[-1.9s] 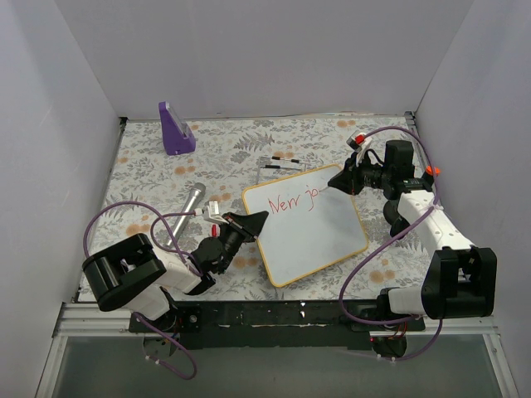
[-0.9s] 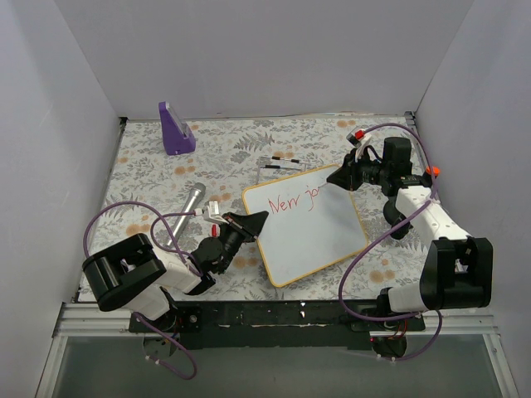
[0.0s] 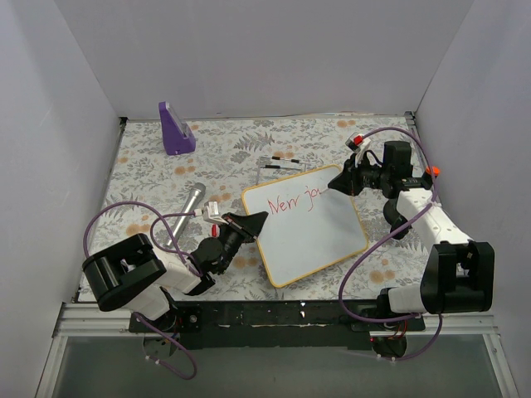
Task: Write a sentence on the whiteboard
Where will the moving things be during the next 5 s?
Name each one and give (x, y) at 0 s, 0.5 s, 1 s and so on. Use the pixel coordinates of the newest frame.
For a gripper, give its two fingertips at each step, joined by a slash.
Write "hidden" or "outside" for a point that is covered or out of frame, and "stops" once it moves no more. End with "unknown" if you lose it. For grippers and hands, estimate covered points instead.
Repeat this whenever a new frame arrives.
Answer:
white marker with red tip: (335, 185) (335, 182) (336, 179) (337, 184) (336, 193) (340, 189) (350, 180) (354, 178) (350, 177) (345, 175) (343, 176)
robot's right gripper: (329, 183)/(330, 182) (329, 180)/(331, 179) (329, 177)/(331, 175) (330, 185)/(332, 183) (329, 192)/(330, 191) (326, 185)/(328, 184) (346, 174)/(347, 173) (350, 176)/(351, 174) (346, 176)/(348, 175) (340, 174)/(341, 173) (338, 174)/(339, 173)

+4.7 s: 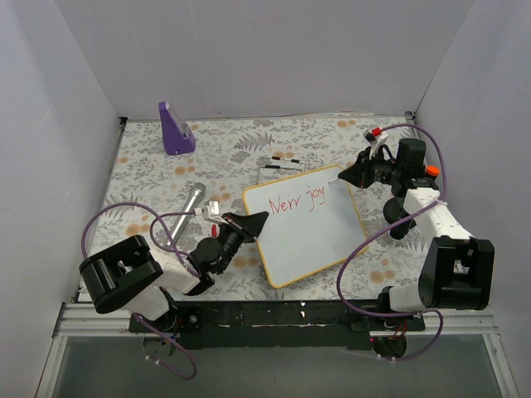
white marker with red tip: (344, 175) (343, 176) (341, 178) (342, 180) (344, 182) (341, 182) (329, 191) (317, 206) (314, 212) (313, 217) (313, 219)
robot's right gripper: (339, 173)/(341, 172) (334, 174)/(336, 173) (333, 176)/(335, 174) (336, 178)/(338, 177) (338, 182)/(340, 181) (333, 185)/(334, 183) (327, 183)/(328, 181) (307, 206)/(308, 203) (310, 211)/(310, 208) (307, 218)/(307, 215) (306, 218)/(306, 215)

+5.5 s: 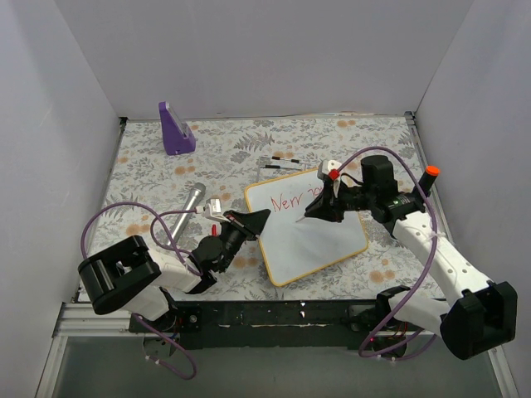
robot's right gripper: (304, 212)/(304, 210) (298, 208)/(299, 205) (307, 198)/(307, 196) (307, 202)/(307, 200) (306, 207)/(306, 204) (301, 203)/(301, 201) (295, 210)/(296, 208) (295, 207)/(296, 205) (295, 209)/(296, 207) (295, 216)/(295, 214) (295, 216)/(295, 214)

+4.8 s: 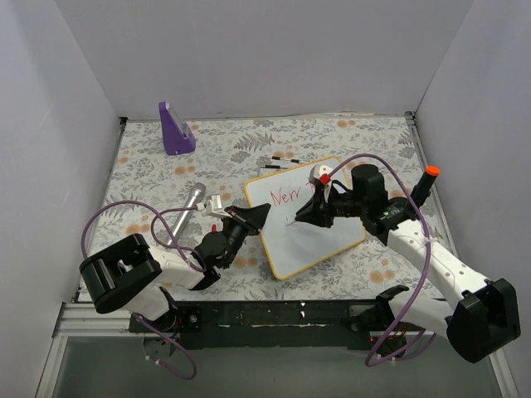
robot's right gripper: (295, 216)/(295, 214) (294, 216)/(295, 214) (296, 213)/(297, 211) (297, 215)/(298, 212) (298, 225)/(299, 223) (302, 220)/(302, 218) (305, 211)/(305, 209) (302, 209)/(303, 207) (302, 211)/(303, 209) (304, 220)/(305, 218) (304, 216)/(305, 214)

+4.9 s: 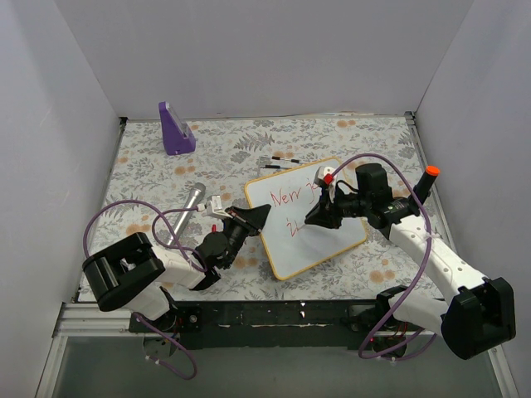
white marker with red tip: (312, 220) (310, 212) (312, 211) (316, 212) (319, 218) (320, 210) (321, 207) (321, 207) (321, 207) (319, 209) (318, 211)
robot's right gripper: (304, 219)/(305, 217) (303, 212)/(303, 210) (306, 207)/(307, 205) (308, 212)/(308, 210) (311, 218)/(312, 216) (312, 208)/(313, 206) (314, 205)/(315, 202) (314, 206)/(314, 204) (314, 205)/(315, 204) (312, 207)/(313, 205) (310, 210)/(311, 208)

